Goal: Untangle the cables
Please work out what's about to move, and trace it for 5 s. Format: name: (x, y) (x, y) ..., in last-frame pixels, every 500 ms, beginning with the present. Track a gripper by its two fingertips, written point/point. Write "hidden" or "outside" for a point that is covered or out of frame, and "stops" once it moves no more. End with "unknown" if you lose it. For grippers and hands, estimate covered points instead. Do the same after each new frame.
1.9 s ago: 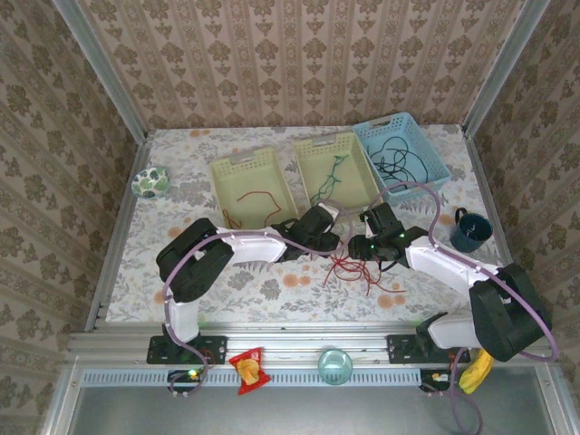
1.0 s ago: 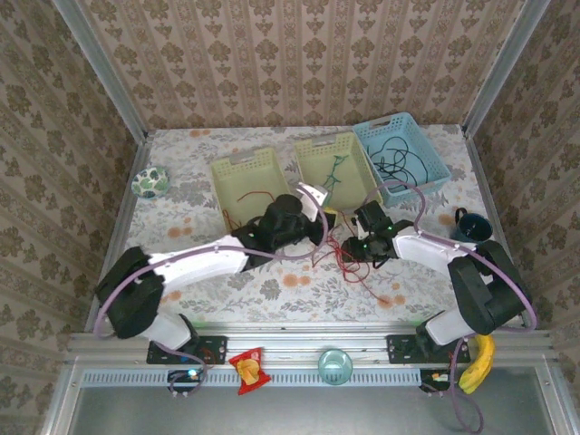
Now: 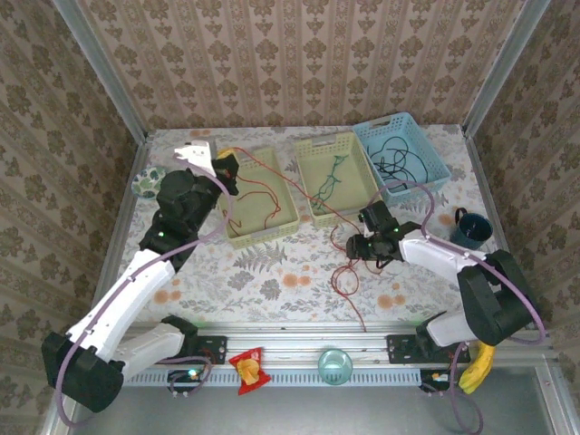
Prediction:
red cable: (284, 192) (274, 194) (265, 195) (256, 197) stops
red cable: (352, 251) (351, 251) (350, 251) (349, 251) (347, 252) (348, 255) (350, 252) (352, 249) (352, 246) (338, 227) (292, 179)
red cable: (348, 285) (348, 286) (349, 286) (349, 286) (349, 286) (349, 286) (352, 283) (354, 279) (356, 276) (362, 278) (363, 278)
robot's left gripper: (232, 150)/(232, 150) (201, 134)/(201, 134) (212, 137)/(212, 137) (231, 172)/(231, 172) (229, 164)/(255, 162) (316, 215)/(335, 235) (343, 244)/(355, 266) (361, 245)/(361, 245) (350, 243)/(350, 244) (330, 200)/(330, 200) (282, 154)/(283, 154)
robot's right gripper: (352, 251)/(367, 251) (356, 251)/(373, 252) (355, 251)/(371, 252) (354, 252)/(371, 253) (351, 249)/(367, 250) (350, 243)/(366, 244) (346, 230)/(361, 235) (354, 226)/(367, 234) (378, 207)/(386, 221) (376, 218)/(387, 231) (369, 222)/(381, 234)

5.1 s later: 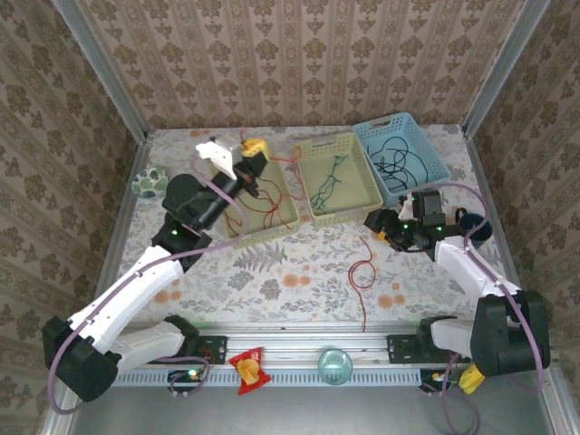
red cable: (281, 168) (269, 188) (263, 197) (262, 199) stops
red cable: (362, 278) (362, 281) (350, 260) (330, 224) (310, 188) (264, 194) (254, 198) stops
robot's left gripper: (264, 142)/(265, 142) (244, 164)/(244, 164) (229, 186)/(257, 184) (209, 191)/(238, 185) (203, 205)/(232, 196) (188, 222)/(217, 209) (180, 229)/(211, 216) (147, 242)/(181, 230) (150, 231)/(182, 221) (163, 208)/(195, 202) (166, 210)/(197, 206)
robot's right gripper: (365, 223)/(378, 234) (357, 240)/(373, 249) (363, 260)/(381, 267) (371, 267)/(371, 267) (334, 196)/(334, 196) (269, 173)/(273, 174) (331, 179)/(347, 182) (399, 214)/(433, 219) (405, 202)/(438, 208) (388, 205)/(419, 206) (387, 205)/(418, 205)

